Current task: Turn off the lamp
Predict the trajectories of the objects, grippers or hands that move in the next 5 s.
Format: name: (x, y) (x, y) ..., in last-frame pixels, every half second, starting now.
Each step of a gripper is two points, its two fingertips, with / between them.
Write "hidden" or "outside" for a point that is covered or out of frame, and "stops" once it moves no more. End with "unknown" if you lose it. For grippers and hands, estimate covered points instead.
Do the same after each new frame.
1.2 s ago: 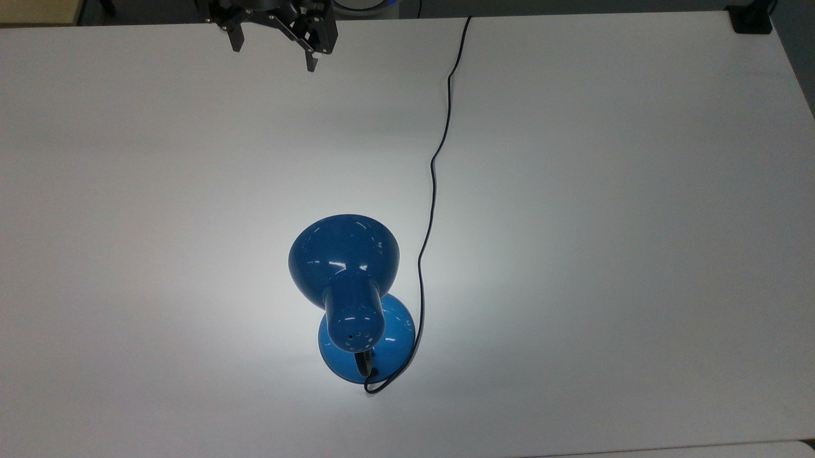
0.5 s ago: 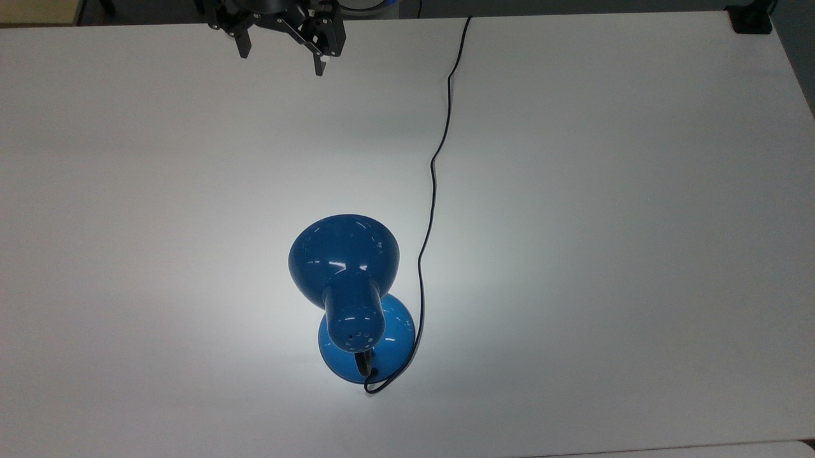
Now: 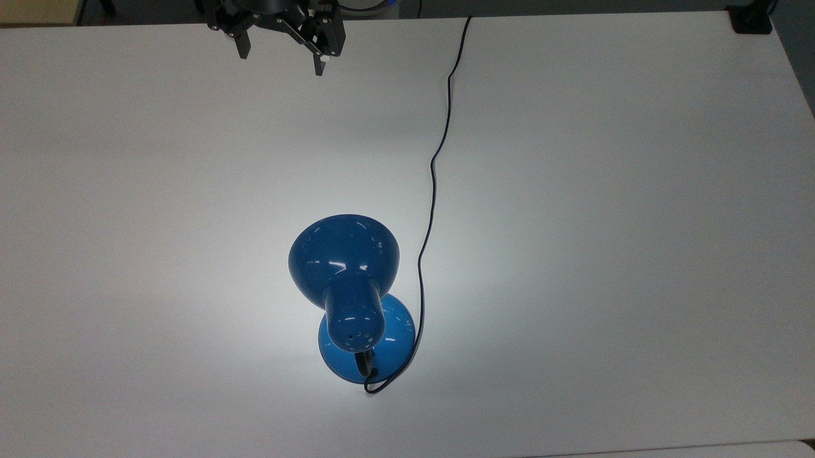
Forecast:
black robot gripper: (243, 59)/(318, 75) (247, 67)/(316, 81) (275, 124)/(302, 127) (310, 196)/(315, 196) (340, 257)/(345, 257) (350, 286)/(355, 286) (362, 297)/(367, 297) (365, 299)/(371, 299) (365, 298)/(371, 298) (363, 293)/(368, 293) (345, 261)/(361, 261)

